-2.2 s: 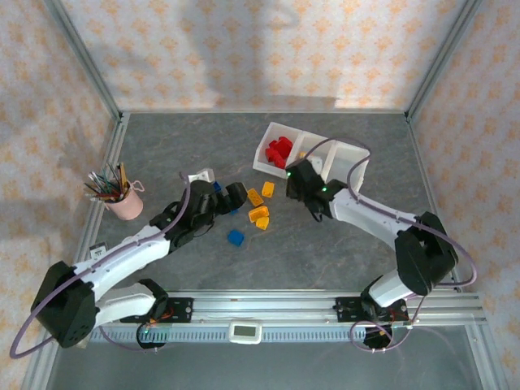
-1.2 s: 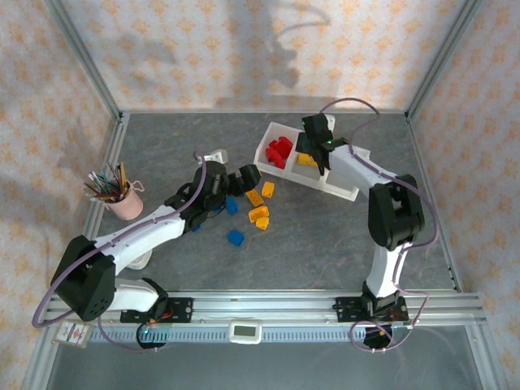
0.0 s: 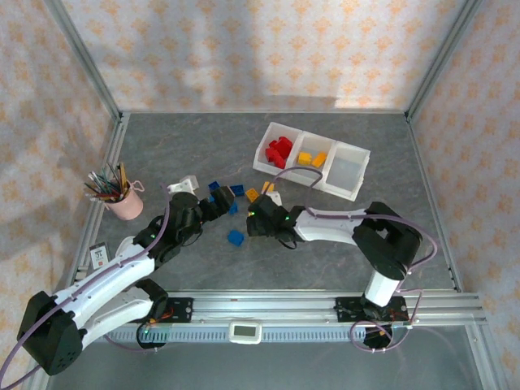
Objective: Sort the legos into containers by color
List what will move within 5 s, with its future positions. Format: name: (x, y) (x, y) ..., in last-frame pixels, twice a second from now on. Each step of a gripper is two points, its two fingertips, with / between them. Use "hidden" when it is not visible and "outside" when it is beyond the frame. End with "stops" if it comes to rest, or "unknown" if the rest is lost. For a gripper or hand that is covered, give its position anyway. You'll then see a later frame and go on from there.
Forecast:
robot's left gripper: (207, 202)/(229, 191) (206, 202)/(227, 191) (206, 202)/(227, 191) (213, 196)/(235, 186) (232, 184)/(254, 176) (234, 179)/(257, 171) (219, 187)/(241, 179) (207, 195)/(229, 185) (203, 194)/(225, 183) (204, 195)/(226, 184) (216, 196)/(239, 186)
robot's right gripper: (254, 224)/(278, 221) (256, 221)/(273, 219) (264, 221)/(274, 220) (276, 203)/(286, 204) (306, 151)/(316, 154) (300, 152)/(317, 155) (276, 185)/(296, 184) (252, 213)/(275, 208) (248, 215)/(268, 208) (253, 213)/(270, 209) (285, 180)/(302, 180)

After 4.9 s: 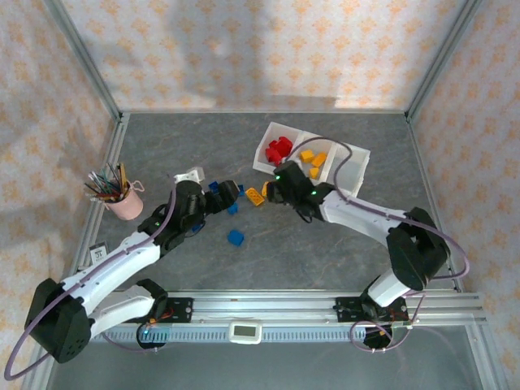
short yellow lego brick: (268, 189) (268, 189) (268, 189) (268, 189) hidden hidden hidden hidden hidden hidden (320, 153)
robot's left gripper: (211, 195)/(234, 186) (232, 190)/(255, 182) (234, 186)/(257, 178) (228, 184)/(251, 176) (216, 195)/(239, 186) (213, 195)/(236, 185) (214, 196)/(236, 186) (219, 198)/(242, 189) (236, 191)/(258, 182) (238, 187)/(259, 178) (220, 190)/(242, 181)
robot's right gripper: (273, 189)/(290, 188) (305, 157)/(322, 160) (299, 149)/(320, 152) (285, 164)/(308, 166) (267, 185)/(287, 189) (262, 185)/(278, 189) (268, 188)/(277, 190) (284, 177)/(292, 179) (306, 148)/(315, 150) (300, 147)/(316, 150) (260, 180)/(279, 178)

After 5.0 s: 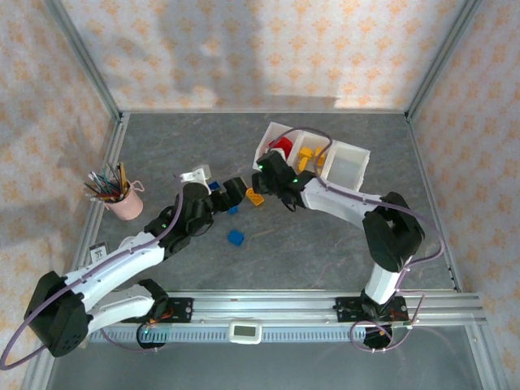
long yellow lego brick: (254, 197) hidden hidden hidden hidden hidden (307, 165) stops
robot's left gripper: (220, 190)/(242, 181) (207, 196)/(229, 186) (205, 196)/(226, 184) (204, 195)/(226, 184) (215, 190)/(237, 181) (228, 183)/(251, 174) (227, 178)/(249, 169) (209, 186)/(230, 175) (188, 198)/(211, 186) (181, 201)/(205, 188) (182, 202)/(205, 190)
robot's right gripper: (259, 180)/(278, 178) (249, 199)/(268, 193) (249, 196)/(262, 192) (257, 199)/(264, 196) (291, 174)/(299, 174) (304, 153)/(313, 155) (298, 158)/(313, 161) (263, 182)/(282, 181) (235, 207)/(255, 203) (226, 209)/(242, 204) (227, 204)/(235, 201)

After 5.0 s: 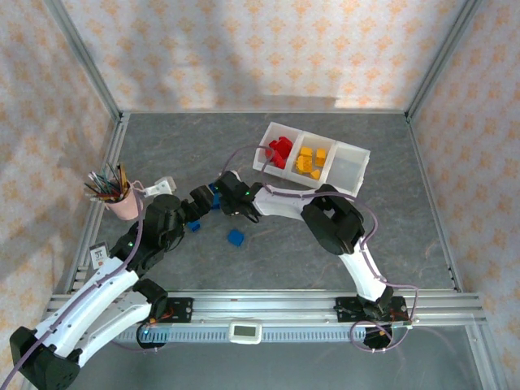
robot's left gripper: (182, 202)/(205, 190) (187, 198)/(211, 187) (216, 198)/(240, 191) (241, 194)/(264, 188) (247, 188)/(270, 182) (237, 183)/(261, 177) (209, 199)/(233, 190) (194, 206)/(218, 194) (188, 206)/(211, 193) (188, 207)/(211, 195) (192, 207)/(215, 195)
robot's right gripper: (227, 204)/(235, 201) (244, 198)/(252, 196) (307, 176)/(315, 178) (347, 168)/(355, 172) (340, 161)/(354, 167) (318, 156)/(335, 162) (269, 195)/(288, 194) (232, 192)/(253, 188) (226, 190)/(247, 186) (232, 189)/(244, 186) (246, 191)/(258, 188)

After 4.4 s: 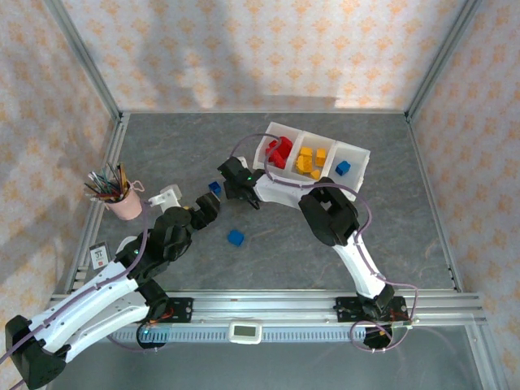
robot's left gripper: (188, 207)/(211, 195) (190, 208)/(214, 196) (209, 204)/(233, 195) (235, 197)/(259, 191) (244, 189)/(268, 184) (237, 187)/(261, 182) (211, 199)/(235, 191) (184, 211)/(207, 198) (179, 215)/(203, 202) (179, 215)/(203, 202) (194, 206)/(219, 196)
robot's right gripper: (231, 190)/(245, 186) (241, 193)/(252, 190) (290, 174)/(303, 175) (337, 166)/(348, 170) (337, 163)/(353, 169) (308, 163)/(328, 167) (264, 204)/(285, 201) (231, 240)/(253, 231) (229, 241)/(245, 231) (233, 237)/(240, 232) (264, 202)/(272, 201)

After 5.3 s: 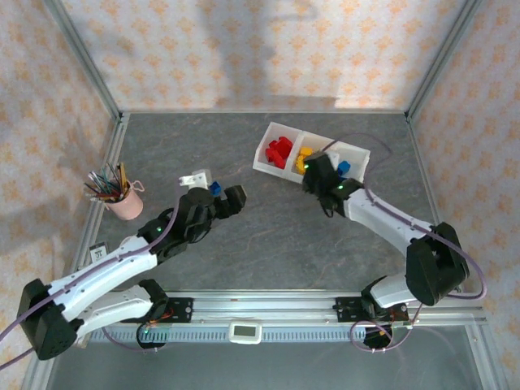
robot's left gripper: (213, 195)/(239, 189) (237, 185)/(263, 181) (235, 181)/(260, 177) (216, 186)/(240, 179) (195, 202)/(219, 193) (180, 210)/(203, 197) (174, 212)/(197, 198) (174, 212)/(198, 198) (182, 209)/(206, 196) (211, 197)/(236, 189) (224, 186)/(248, 178)
robot's right gripper: (310, 177)/(319, 179) (341, 164)/(349, 167) (336, 151)/(349, 157) (291, 163)/(308, 166) (241, 197)/(261, 192) (220, 194)/(240, 185) (210, 203)/(227, 195) (217, 201)/(224, 197) (241, 193)/(248, 191) (318, 168)/(326, 170) (345, 159)/(353, 162)

